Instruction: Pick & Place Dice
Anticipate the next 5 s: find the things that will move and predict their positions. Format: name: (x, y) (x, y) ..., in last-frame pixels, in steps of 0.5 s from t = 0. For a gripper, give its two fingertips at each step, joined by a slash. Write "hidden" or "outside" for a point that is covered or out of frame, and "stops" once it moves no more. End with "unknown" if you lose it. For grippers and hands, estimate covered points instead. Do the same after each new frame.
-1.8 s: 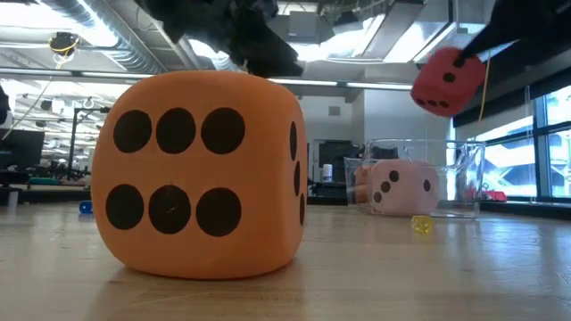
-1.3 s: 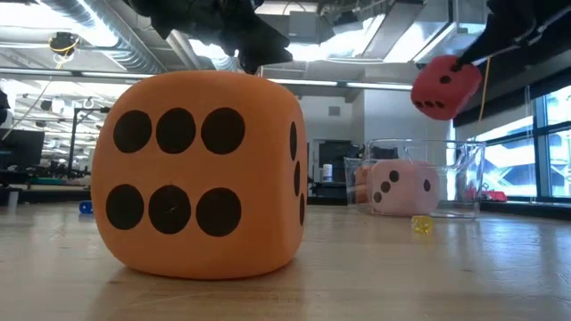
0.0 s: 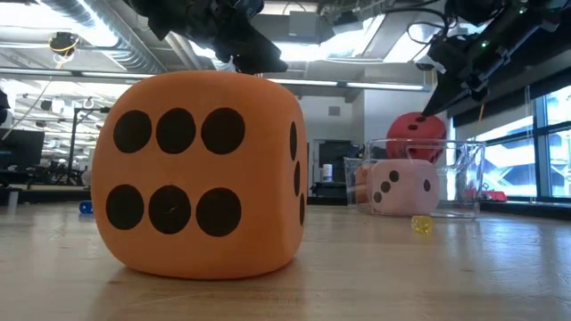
robot's left gripper: (286, 68)/(281, 56) (284, 71)/(279, 59) (284, 71)/(279, 59) (284, 72)/(280, 59) (281, 72)/(277, 57) (275, 66)/(270, 45) (266, 50)/(256, 9) (254, 39)/outside (222, 57)/outside (210, 66)/outside (165, 63)/outside
robot's right gripper: (423, 117)/(423, 117) (424, 126)/(424, 126) (424, 126)/(425, 127) (420, 120)/(425, 124) (403, 56)/(406, 64) (389, 19)/(388, 32) (382, 5)/(379, 19) outside outside outside outside/(411, 30)

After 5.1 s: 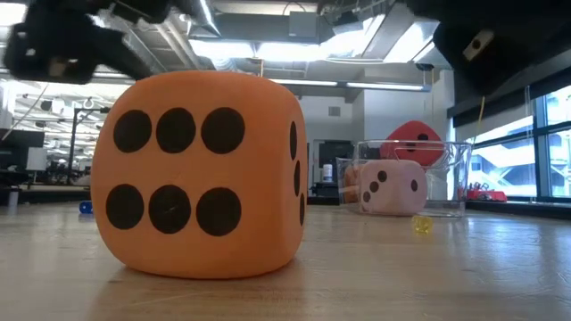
large orange die: (199, 175) (199, 175) (199, 175) (199, 175) (204, 171) (224, 172) (237, 175) (259, 162) (287, 103) (309, 66) (330, 29)
robot's left gripper: (144, 68)/(180, 1) (107, 120)/(149, 62) (114, 127)/(158, 67) (123, 117)/(167, 53) (129, 148)/(184, 68) (171, 132)/(217, 60) (190, 180)/(236, 119) (213, 140)/(228, 116) (242, 50)/(253, 23) outside (313, 22)/(318, 18)
robot's right gripper: outside/(410, 11) (441, 34)/(428, 54) (298, 85)/(298, 86) (306, 168)/(306, 168) (310, 199)/(310, 199) (310, 207)/(310, 207) (305, 207)/(305, 207) (325, 201)/(324, 201) outside outside outside

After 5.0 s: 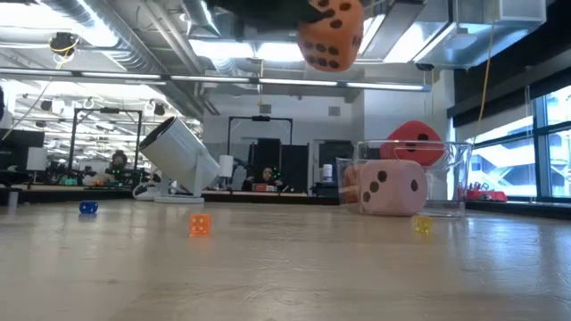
large orange die: (330, 29) (358, 87) (374, 95) (387, 89) (401, 107) (402, 125) (401, 129) (401, 129) (393, 132) stops
robot's left gripper: (313, 22)/(318, 18) (343, 85)/(348, 82) (364, 94)/(369, 90) (367, 87)/(372, 83) (383, 102)/(387, 100) (380, 121)/(386, 121) (378, 124)/(389, 124) (376, 124)/(390, 122) (368, 113)/(381, 109) (330, 94)/(339, 84) (280, 25)/outside

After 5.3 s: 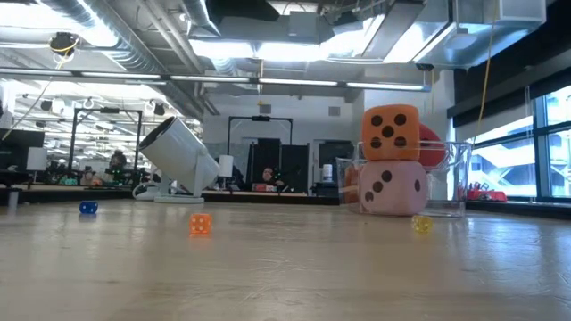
robot's left gripper: (279, 15)/outside (282, 35)/(287, 21) (263, 60)/(264, 49) (235, 86)/(231, 77) (228, 101)/(225, 93) stops
robot's right gripper: outside outside/(440, 19) (410, 45)/(425, 69) (397, 111)/(417, 121) (409, 133)/(425, 136) (413, 150)/(432, 159) (424, 176)/(435, 178) (414, 192)/(427, 197) (400, 221)/(414, 225) (403, 231)/(415, 233) (408, 234)/(423, 237)

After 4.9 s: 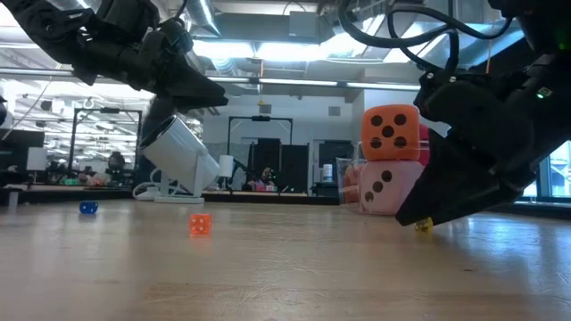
small yellow die: (422, 225) (422, 225) (422, 225) (420, 225) (413, 224) (413, 223) (416, 225) (406, 211) (402, 155) (428, 101) (445, 113)
robot's right gripper: (407, 233)/(422, 237) (401, 217)/(415, 224) (409, 225)/(422, 228) (413, 226)/(421, 228) (407, 219)/(410, 220) (404, 217)/(411, 221) (406, 230)/(415, 234) (409, 231)/(412, 233) (373, 150)/(377, 153) (431, 90)/(434, 93) (439, 111)/(443, 111)

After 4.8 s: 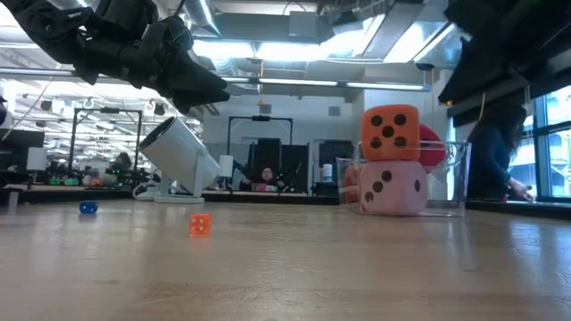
small yellow die: (445, 100) (444, 132) (439, 136) (437, 185) (435, 210) stops
robot's left gripper: (230, 96)/(228, 85) (230, 98)/(227, 87) (229, 99)/(227, 88) (227, 105)/(224, 94) (228, 102)/(226, 90) (225, 90)/(218, 72) (184, 140)/(180, 128) (132, 153)/(124, 148) (121, 155)/(107, 155) (100, 191)/(83, 197) (92, 202)/(74, 207)
robot's right gripper: (442, 102)/(445, 103) (442, 133)/(446, 133) (438, 143)/(446, 144) (435, 146)/(448, 148) (412, 87)/(423, 91) (422, 9)/(429, 19) (421, 3)/(426, 14) (419, 17)/(425, 29) stops

